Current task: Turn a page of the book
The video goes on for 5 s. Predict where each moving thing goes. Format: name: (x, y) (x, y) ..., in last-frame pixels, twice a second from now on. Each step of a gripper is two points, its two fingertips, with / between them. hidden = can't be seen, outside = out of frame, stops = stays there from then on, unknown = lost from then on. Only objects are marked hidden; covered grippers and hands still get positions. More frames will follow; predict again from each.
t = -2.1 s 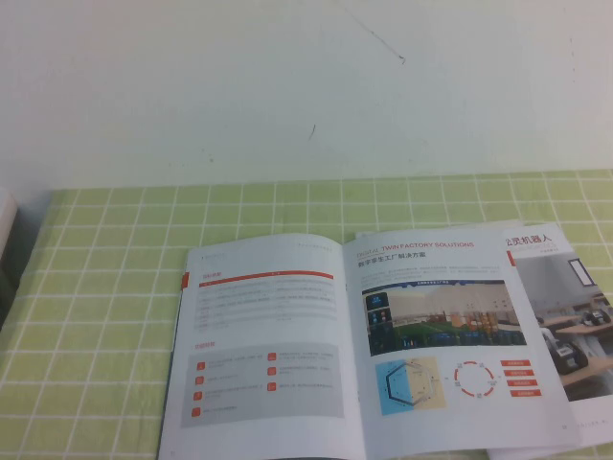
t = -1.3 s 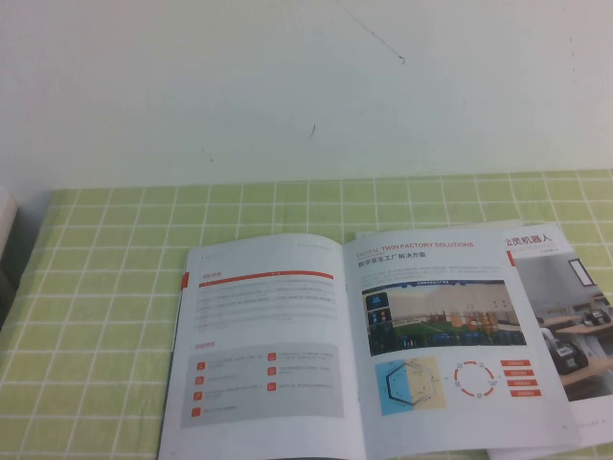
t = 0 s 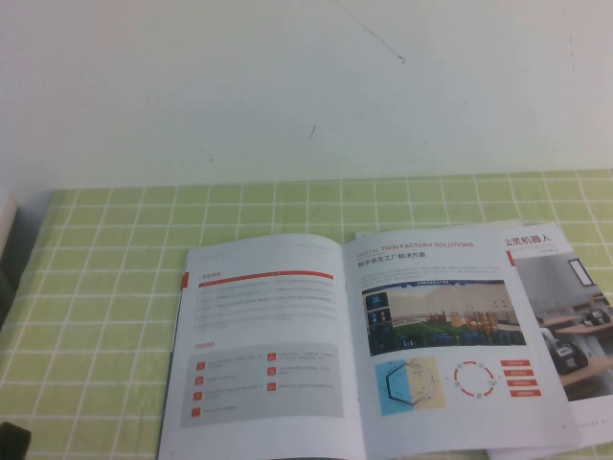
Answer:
robot's left gripper: (18, 434)/(18, 433) (14, 428)/(14, 428) (87, 391)/(87, 391) (159, 292)/(159, 292) (246, 289)/(246, 289) (326, 336)/(326, 336) (317, 364)/(317, 364) stops
robot's right gripper: outside outside outside outside outside outside outside (594, 331)/(606, 323) (534, 349)/(574, 343) (524, 347)/(566, 348) (511, 355)/(549, 359)

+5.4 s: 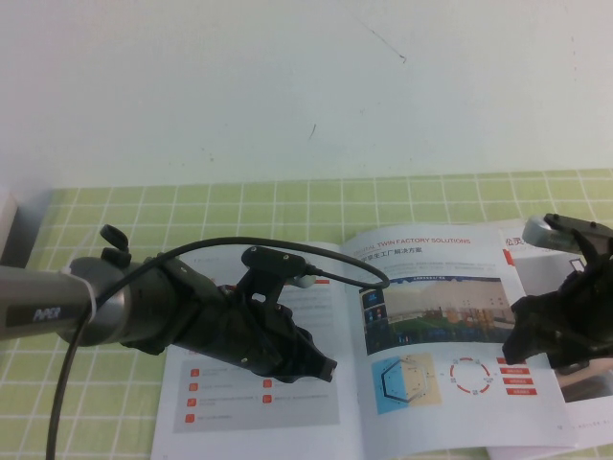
open white booklet: (360, 346) (360, 346) (360, 345) (361, 341) (363, 334) (363, 330) (363, 330) (363, 336) stops
robot's right gripper: (510, 353)/(548, 359) (515, 355)/(554, 361) (507, 352)/(543, 358) (494, 344)/(523, 350) (450, 309)/(470, 317) (430, 284)/(446, 292) (432, 290)/(449, 298) (466, 337)/(481, 340) (511, 316)/(525, 320) (510, 317)/(528, 321) (517, 309)/(535, 314)

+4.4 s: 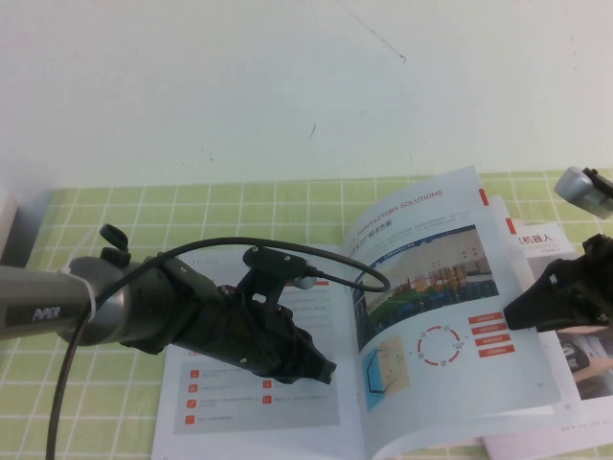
robot's right gripper: (511, 317)/(527, 321) (512, 316)/(530, 320) (526, 293)/(543, 298) (532, 319)/(551, 323) (521, 339)/(541, 345) (523, 336)/(543, 341) (522, 330)/(542, 336) (521, 329)/(542, 335) (521, 329)/(542, 335) (522, 328)/(542, 334) (509, 332)/(528, 340)

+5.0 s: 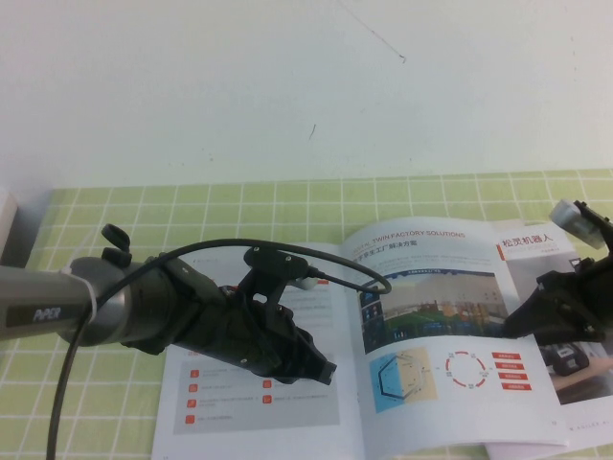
open white booklet: (358, 344) (362, 339) (364, 336) stops
robot's left gripper: (317, 364)/(317, 364) (317, 364)/(317, 364) (317, 364)/(317, 364) (317, 365)/(317, 365) (318, 365)/(318, 365) (318, 365)/(318, 365) (318, 365)/(318, 365) (318, 365)/(318, 365) (298, 315)/(299, 315) (345, 268)/(345, 268) (485, 365)/(485, 365)
robot's right gripper: (509, 332)/(528, 340) (504, 312)/(518, 319) (510, 298)/(519, 302) (511, 299)/(518, 302) (505, 274)/(515, 278) (501, 264)/(510, 269) (478, 234)/(481, 236) (401, 256)/(404, 257) (393, 258)/(396, 258) (390, 268)/(393, 268) (390, 267)/(393, 268)

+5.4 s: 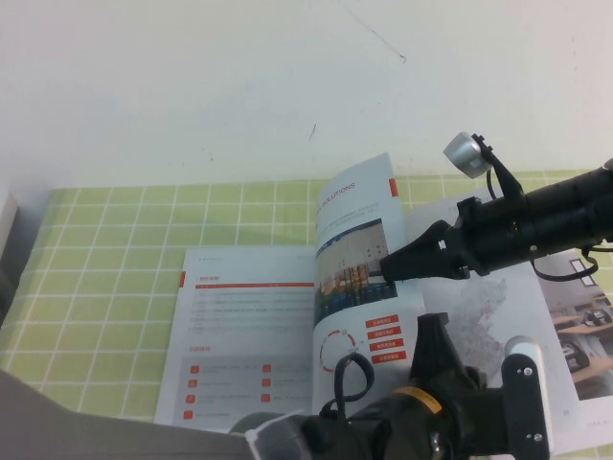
open white booklet: (362, 333) (362, 334) (362, 335) (360, 350) (360, 350) (361, 348) (362, 346) (362, 343) stops
robot's left gripper: (482, 374)/(482, 374) (449, 371)/(449, 372) (435, 358)/(435, 358) (359, 328)/(359, 328) (308, 279)/(308, 280) (335, 304)/(335, 304) (338, 327)/(338, 327) (322, 201)/(322, 201) (198, 271)/(198, 271) (146, 427)/(147, 427) outside
robot's right gripper: (390, 267)/(393, 267) (397, 262)/(410, 264) (457, 282)/(460, 282) (469, 319)/(469, 319) (479, 331)/(479, 331) (493, 342)/(493, 342) (491, 327)/(491, 327) (526, 190)/(526, 190) (551, 250)/(551, 250) (587, 249)/(587, 249) (599, 249)/(599, 249)

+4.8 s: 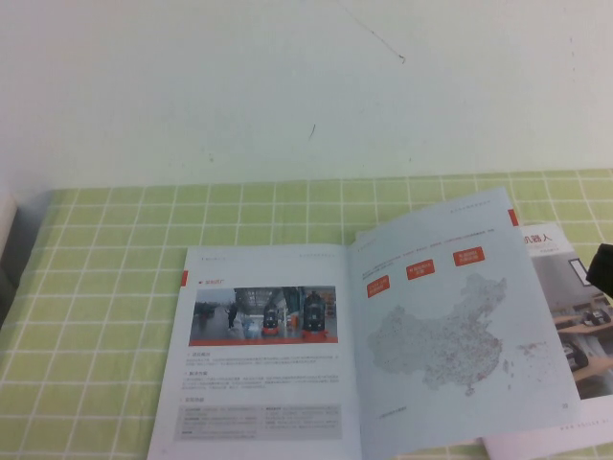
robot's right gripper: (599, 249)/(599, 249) (599, 249)/(599, 249) (598, 250)/(598, 249) (601, 248)/(601, 247) outside outside outside stops

